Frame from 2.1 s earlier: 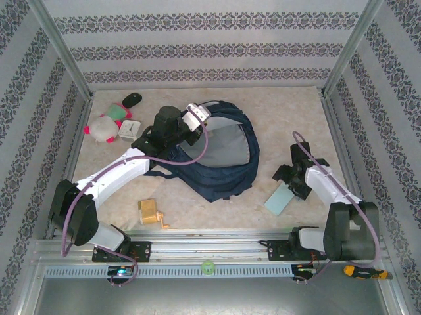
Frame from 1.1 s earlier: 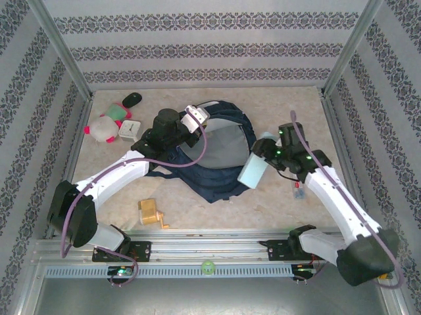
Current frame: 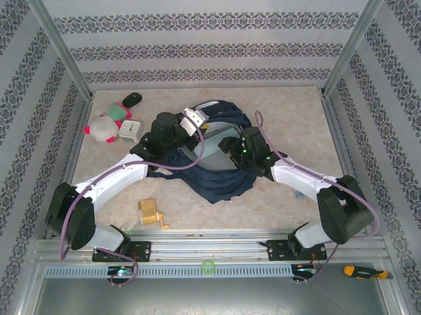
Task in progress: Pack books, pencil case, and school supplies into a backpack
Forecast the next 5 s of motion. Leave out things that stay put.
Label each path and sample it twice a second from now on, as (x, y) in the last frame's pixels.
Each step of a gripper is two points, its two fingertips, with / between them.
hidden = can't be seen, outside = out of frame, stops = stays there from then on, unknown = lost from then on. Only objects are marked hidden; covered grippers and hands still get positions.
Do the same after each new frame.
light blue pencil case: (216, 142) (213, 143) (210, 143) stops
robot's left gripper: (207, 124)/(208, 125) (207, 126)/(208, 128) (202, 123)/(203, 124) (194, 121)/(195, 122) stops
robot's right gripper: (219, 146)/(228, 156) (210, 152)/(215, 157) (194, 147)/(204, 152) (157, 213)/(171, 193) (153, 228)/(153, 203) (147, 227)/(144, 203) (145, 222)/(141, 198) (154, 218)/(151, 193) (158, 213)/(157, 188) (165, 219)/(161, 198) (160, 217)/(157, 193)

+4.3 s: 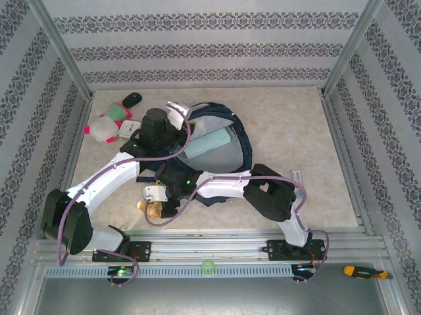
orange crank pencil sharpener: (151, 209) (150, 210) (149, 211) (148, 212) (156, 209) (204, 158) (214, 159) (214, 158) hidden hidden hidden
robot's left gripper: (195, 122)/(196, 123) (194, 121)/(195, 122) (194, 121)/(195, 122) (194, 121)/(196, 122) (194, 121)/(196, 122) (195, 121)/(196, 122) (195, 122)/(197, 123) (198, 128)/(203, 133) (167, 127)/(177, 138) (165, 156)/(172, 168) (164, 159)/(171, 172)
robot's right gripper: (160, 212)/(157, 189) (166, 223)/(162, 203) (155, 216)/(152, 192) (155, 215)/(152, 199) (162, 211)/(160, 197) (206, 166)/(212, 153) (218, 166)/(226, 157) (217, 153)/(233, 139) (221, 159)/(233, 142) (202, 177)/(207, 158) (203, 175)/(204, 172)

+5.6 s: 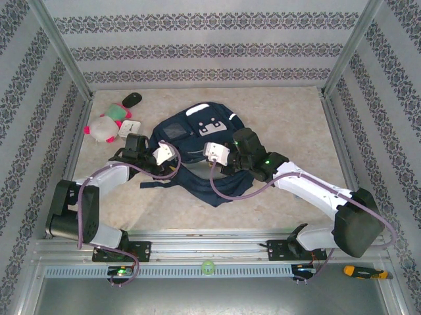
navy blue backpack: (203, 153) (203, 153) (203, 153) (203, 153) (203, 154) (199, 153) (195, 154) (196, 156) (198, 159) stops
robot's left gripper: (173, 157)/(179, 169) (178, 156)/(180, 160) (186, 165)/(186, 165) (189, 172)/(189, 172) (195, 182)/(195, 182) (211, 192)/(212, 193) (206, 176)/(211, 194) (200, 172)/(201, 191) (208, 176)/(208, 176) stops
robot's right gripper: (208, 158)/(208, 158) (208, 156)/(208, 156) (209, 154)/(209, 154) (224, 170)/(237, 163) (226, 177)/(233, 181) (228, 168)/(232, 171) (228, 163)/(237, 166) (229, 176)/(238, 174) (230, 176)/(239, 174) (217, 182)/(226, 181) (223, 176)/(223, 176)

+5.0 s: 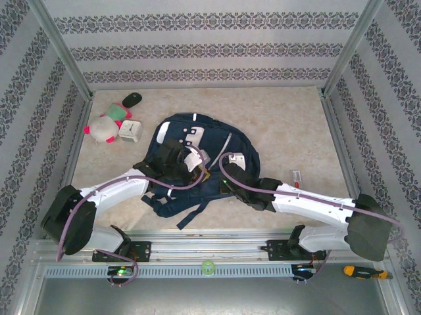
navy blue backpack: (199, 161) (197, 161) (194, 161) (194, 162) (200, 160) (209, 155) (209, 155) (210, 155) (208, 156) (199, 158) (195, 158)
robot's left gripper: (209, 174)/(209, 174) (207, 170)/(207, 170) (195, 166)/(199, 174) (159, 179)/(170, 177) (175, 150)/(187, 150) (205, 162)/(209, 182) (217, 174)/(217, 184) (220, 176)/(220, 178) (217, 173)/(217, 175) (194, 171)/(195, 178) (207, 172)/(208, 191)
robot's right gripper: (223, 176)/(223, 176) (232, 170)/(232, 170) (236, 175)/(236, 175) (228, 189)/(228, 189) (221, 195)/(221, 195) (221, 192)/(221, 192) (222, 187)/(222, 187) (221, 183)/(225, 183) (230, 177)/(230, 177) (224, 185)/(224, 185) (216, 188)/(216, 188)

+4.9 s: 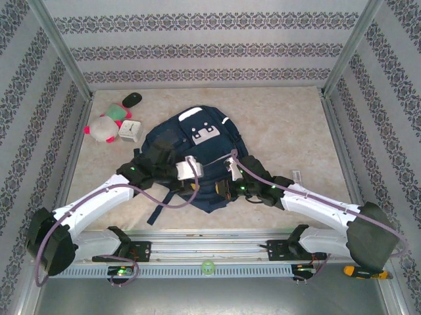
navy blue backpack: (196, 158) (193, 159) (192, 160) (192, 163) (194, 166) (200, 174) (201, 178) (201, 180) (202, 179) (203, 171) (203, 171)
robot's left gripper: (197, 167)/(200, 186) (212, 181)/(212, 182) (194, 178)/(194, 189) (217, 171)/(219, 189) (218, 184)/(218, 185) (208, 200)/(208, 201) (207, 188)/(204, 209) (201, 182)/(200, 204) (195, 185)/(191, 204) (191, 185)/(191, 185) (192, 183)/(192, 183)
robot's right gripper: (216, 188)/(216, 188) (223, 181)/(223, 181) (234, 174)/(234, 174) (229, 183)/(229, 183) (242, 171)/(242, 171) (254, 144)/(254, 144) (251, 152)/(255, 151) (232, 180)/(239, 171) (232, 186)/(238, 175) (231, 191)/(236, 179) (227, 187)/(230, 175)

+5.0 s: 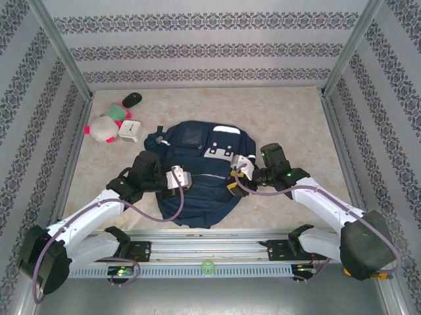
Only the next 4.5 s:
navy blue backpack: (203, 171) (203, 171) (204, 169) (205, 169) (205, 168) (205, 167) (208, 164) (212, 161) stops
robot's left gripper: (192, 183)/(192, 184) (192, 183)/(193, 184) (193, 180)/(193, 180) (193, 179)/(193, 179) (194, 178)/(194, 179) (194, 177)/(194, 177) (198, 170)/(198, 170) (203, 166)/(203, 167) (202, 164)/(202, 165) (200, 169)/(200, 169)
robot's right gripper: (227, 187)/(230, 175) (229, 183)/(232, 172) (228, 192)/(229, 184) (232, 183)/(235, 173) (226, 189)/(227, 183) (226, 183)/(227, 179) (225, 178)/(225, 178) (219, 182)/(219, 182) (233, 170)/(240, 160) (230, 175)/(233, 162)

